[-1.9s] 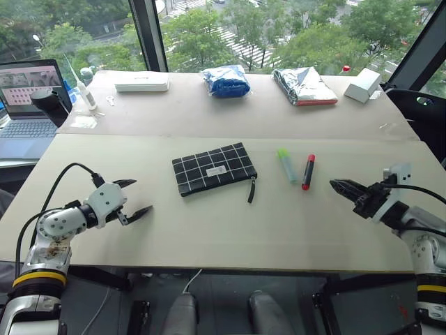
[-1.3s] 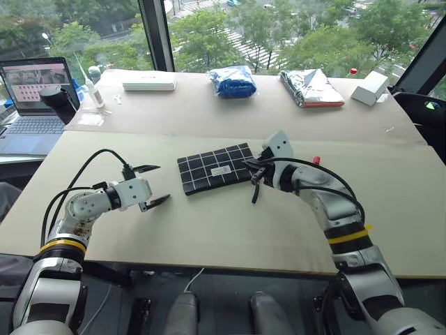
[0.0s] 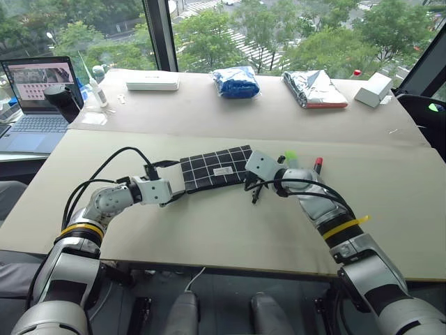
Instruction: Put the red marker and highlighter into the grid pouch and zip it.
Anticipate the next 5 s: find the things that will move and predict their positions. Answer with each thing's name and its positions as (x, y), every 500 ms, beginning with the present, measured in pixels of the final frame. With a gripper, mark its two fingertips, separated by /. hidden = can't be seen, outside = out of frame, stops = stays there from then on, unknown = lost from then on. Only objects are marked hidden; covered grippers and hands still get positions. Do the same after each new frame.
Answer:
black grid pouch: (222, 170) (222, 169) (223, 167) (221, 164) (202, 154) (205, 153) (208, 152) (212, 153) (213, 153) (214, 154) (220, 159)
red and black marker: (316, 175) (316, 175) (316, 175) (314, 174) (309, 172) (308, 172) stops
green highlighter: (295, 168) (295, 168) (295, 168) (293, 167) (289, 165) hidden hidden hidden hidden hidden (286, 164)
left gripper: (180, 162)/(187, 191) (193, 163)/(199, 187) (204, 176)/(205, 182) (204, 176)/(204, 180) (191, 172)/(192, 175) (193, 169)/(194, 173) (196, 166)/(197, 170) (199, 168)/(200, 172) (201, 172)/(202, 175) stops
right gripper: (247, 172)/(249, 169) (247, 173)/(250, 169) (248, 173)/(250, 170) (251, 168)/(255, 163) (266, 148)/(276, 142) (255, 155)/(265, 149) (244, 161)/(254, 156) (238, 164)/(247, 158) (238, 157)/(246, 151) (232, 161)/(234, 159) (203, 182)/(205, 179)

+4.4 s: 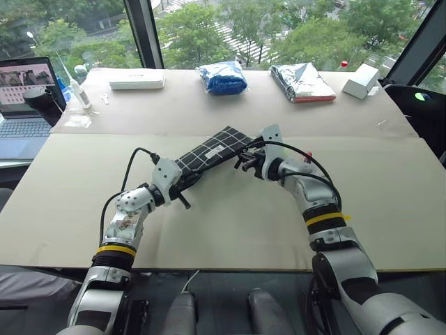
black grid pouch: (213, 153) (220, 161) (219, 156) (220, 156) (224, 156) (224, 156) (222, 155) (221, 157) (219, 159) (222, 161) (225, 163)
red and black marker: (306, 170) (306, 170) (306, 170) (308, 171) (309, 171) (310, 171) (307, 170) (303, 157) (296, 128) (275, 166) (264, 169)
left gripper: (201, 172)/(202, 175) (204, 170)/(205, 174) (205, 169)/(206, 173) (208, 171)/(208, 174) (212, 170)/(213, 174) (212, 171)/(213, 174) (211, 170)/(212, 174) (210, 170)/(211, 174) (209, 170)/(210, 173) (212, 172)/(213, 175) (215, 172)/(216, 176)
right gripper: (238, 156)/(241, 154) (204, 183)/(207, 180) (210, 180)/(214, 176) (270, 179)/(280, 167) (311, 165)/(318, 161) (302, 165)/(318, 161) (300, 169)/(312, 165) (298, 159)/(305, 154) (292, 133)/(299, 126) (274, 170)/(277, 163) (261, 171)/(263, 165)

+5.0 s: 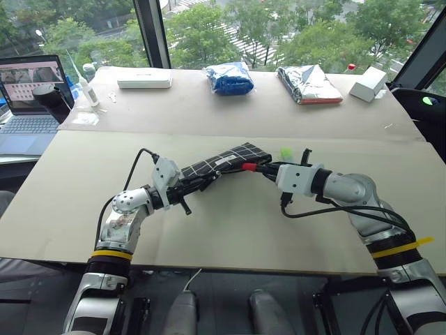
black grid pouch: (225, 163) (225, 166) (224, 169) (224, 168) (224, 167) (224, 167) (224, 167) (224, 167) (225, 167) (229, 169) (229, 171)
green highlighter: (291, 165) (289, 165) (290, 165) (290, 165) (290, 165) (290, 165) (286, 165) (293, 133) (277, 179) (257, 179) (236, 180)
left gripper: (215, 172)/(216, 176) (216, 176)/(216, 179) (215, 179)/(216, 182) (214, 178)/(215, 182) (214, 178)/(215, 181) (213, 177)/(214, 181) (213, 177)/(214, 181) (213, 177)/(214, 181) (215, 178)/(216, 182) (220, 180)/(220, 183) (220, 182)/(221, 186)
right gripper: (261, 171)/(263, 165) (242, 172)/(244, 166) (223, 178)/(227, 167) (233, 178)/(242, 160) (258, 174)/(267, 160) (282, 170)/(293, 159) (281, 170)/(291, 165) (290, 142)/(302, 131) (275, 187)/(282, 175) (257, 186)/(262, 174) (235, 185)/(237, 173)

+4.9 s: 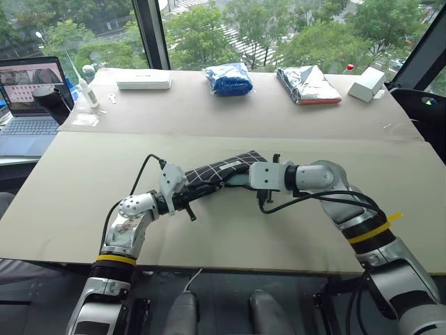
black grid pouch: (229, 172) (229, 169) (228, 163) (230, 168) (233, 171) (235, 169) (235, 169) (237, 170) (238, 170) (239, 169) (246, 177)
green highlighter: (236, 180) hidden (227, 174) hidden hidden hidden hidden hidden hidden hidden hidden
right gripper: (237, 185)/(239, 174) (227, 183)/(231, 169) (231, 178)/(239, 156) (254, 198)/(261, 176) (222, 205)/(236, 189) (207, 201)/(220, 188) (215, 191)/(217, 187) (239, 191)/(241, 188) (268, 185)/(271, 182) (277, 187)/(283, 181) (298, 199)/(307, 189)

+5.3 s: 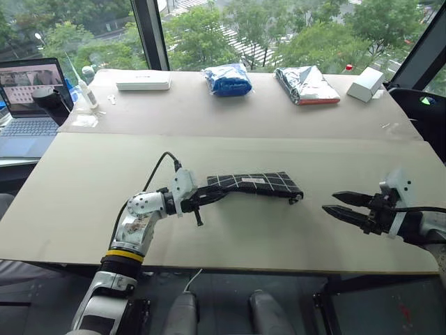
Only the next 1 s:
left gripper: (229, 188)/(229, 192) (202, 191)/(207, 196) (167, 186)/(178, 194)
right gripper: (322, 207)/(332, 195) (325, 200)/(336, 190) (332, 193)/(344, 186)

